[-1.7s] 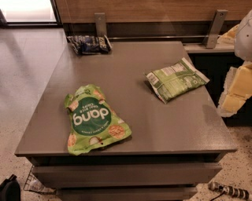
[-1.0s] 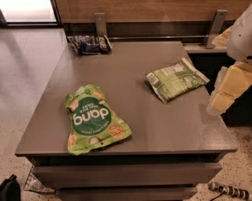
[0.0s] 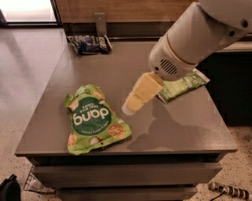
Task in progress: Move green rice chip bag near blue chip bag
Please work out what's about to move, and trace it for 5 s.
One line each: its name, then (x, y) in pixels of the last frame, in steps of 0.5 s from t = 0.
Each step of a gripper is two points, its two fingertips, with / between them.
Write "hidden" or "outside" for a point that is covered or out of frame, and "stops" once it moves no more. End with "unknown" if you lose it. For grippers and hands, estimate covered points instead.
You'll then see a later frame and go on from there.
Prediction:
green Dang rice chip bag: (96, 120) (96, 120) (96, 120) (96, 120) (96, 120) (96, 120) (96, 119) (94, 117) (94, 115) (98, 99) (107, 74)
robot gripper with yellow fingers: (128, 113)/(125, 109) (112, 114)/(111, 110) (104, 115)/(105, 110) (96, 117)/(99, 111) (78, 122)/(87, 114) (74, 128)/(85, 116) (70, 133)/(83, 118) (73, 132)/(80, 123) (75, 130)/(78, 125) (81, 111)/(85, 106) (91, 83)/(94, 78)

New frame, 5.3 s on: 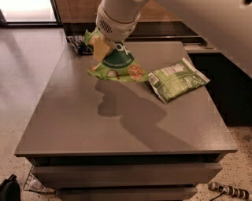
green Dang rice chip bag: (115, 54) (115, 36) (116, 21) (116, 12) (115, 14) (116, 17) (119, 22) (121, 30) (122, 37) (123, 38) (125, 43)
robot gripper with yellow fingers: (98, 62)/(102, 57) (100, 43)/(104, 38) (102, 26)/(106, 22) (104, 14)/(108, 11) (103, 15)/(108, 12) (105, 18)/(110, 15) (109, 23)/(114, 20) (112, 29)/(117, 26) (115, 34)/(120, 31) (115, 35)/(122, 32) (113, 37)/(128, 33)

